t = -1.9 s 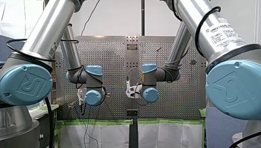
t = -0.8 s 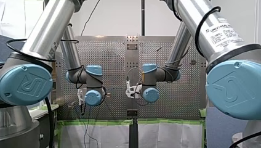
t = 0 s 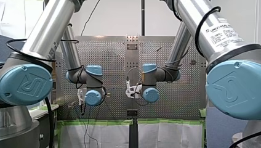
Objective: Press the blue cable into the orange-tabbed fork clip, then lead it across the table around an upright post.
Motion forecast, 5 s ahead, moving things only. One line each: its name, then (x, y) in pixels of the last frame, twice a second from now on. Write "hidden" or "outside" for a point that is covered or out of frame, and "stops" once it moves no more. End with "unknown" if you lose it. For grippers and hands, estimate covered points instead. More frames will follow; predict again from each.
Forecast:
robot's left gripper: (103, 90) (103, 90) (103, 90) (103, 90) (103, 90) (101, 96) (101, 97) (101, 97) (101, 96) (102, 92) (100, 96)
robot's right gripper: (140, 87) (140, 87) (140, 87) (140, 87) (140, 87) (140, 87) (140, 87) (138, 96) (140, 99) (137, 90) (134, 92)

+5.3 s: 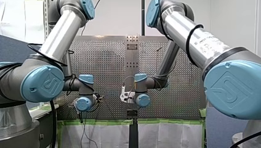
robot's left gripper: (98, 97) (94, 99) (92, 99) (92, 104) (94, 102) (94, 101) (92, 100) (94, 101) (93, 102) (93, 100) (92, 98)
robot's right gripper: (132, 95) (131, 101) (131, 101) (132, 101) (133, 101) (135, 100) (136, 101) (136, 102) (136, 102) (138, 99) (141, 97)

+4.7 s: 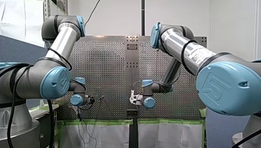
robot's left gripper: (93, 100) (93, 97) (92, 96) (90, 100) (88, 110) (89, 107) (91, 93) (90, 98) (92, 104) (92, 104) (96, 103)

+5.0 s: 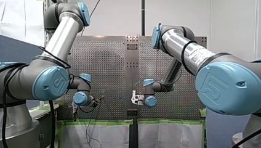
robot's left gripper: (96, 103) (97, 102) (97, 102) (102, 99) (103, 98) (109, 100) (110, 96) (110, 100) (109, 100) (109, 98) (109, 98)

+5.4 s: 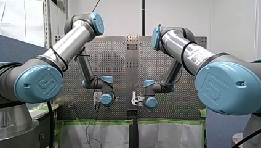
blue cable: (97, 110) (97, 110) (98, 108) (99, 105) (101, 101) (102, 97) (104, 94) (106, 91) (107, 89) stops
robot's left gripper: (112, 95) (112, 95) (115, 89) (118, 77) (120, 74) (121, 74) (122, 74) (126, 64) (130, 54) (135, 47) (136, 45)
robot's right gripper: (141, 100) (141, 100) (141, 92) (142, 82) (143, 70) (143, 53) (147, 38) (153, 33) (157, 34) (160, 34) (164, 36)

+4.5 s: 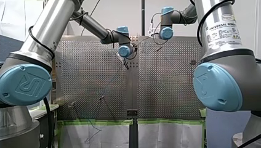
blue cable: (107, 87) (107, 87) (107, 87) (108, 87) (108, 87) (109, 86) (111, 86) (113, 86) (116, 86) (119, 87) (123, 86)
robot's left gripper: (135, 47) (136, 45) (138, 47) (139, 47) (140, 47) (139, 54) (137, 56) (138, 59) (141, 60) (143, 57) (144, 55)
robot's right gripper: (161, 34) (164, 36) (166, 38) (168, 39) (172, 43) (173, 46) (173, 54) (173, 63) (173, 70) (173, 71) (177, 79)

